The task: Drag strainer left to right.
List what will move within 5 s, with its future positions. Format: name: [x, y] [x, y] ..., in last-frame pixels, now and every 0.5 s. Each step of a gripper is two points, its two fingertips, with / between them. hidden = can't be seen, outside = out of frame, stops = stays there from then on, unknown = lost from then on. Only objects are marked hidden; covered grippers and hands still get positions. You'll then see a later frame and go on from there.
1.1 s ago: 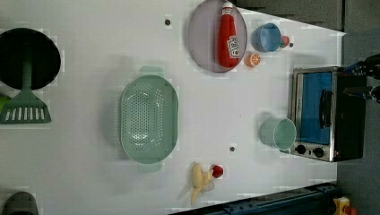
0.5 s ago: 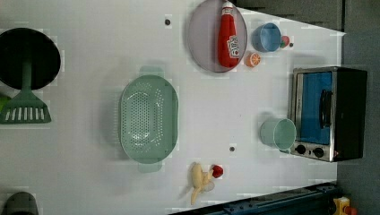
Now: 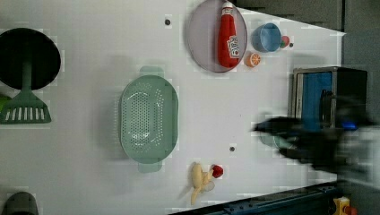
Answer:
green oval strainer: [148, 119] [148, 119] [148, 119] [150, 123] [158, 131] [167, 127] [186, 123] [207, 119] [224, 115] [243, 115] [250, 117]
black robot gripper: [251, 129]/[278, 151] [183, 136]/[203, 165] [159, 126]/[170, 156] [153, 115]/[159, 145] [158, 116]/[163, 144] [172, 109]/[176, 136] [192, 107]/[194, 133] [212, 102]/[214, 128] [230, 99]/[233, 124] [246, 101]/[248, 126] [252, 106]/[253, 129]

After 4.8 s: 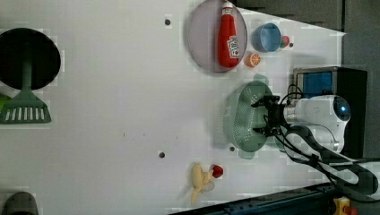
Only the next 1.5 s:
black robot gripper: [251, 106]/[252, 129] [254, 106]/[256, 129] [277, 103]/[285, 128] [351, 100]/[359, 131]

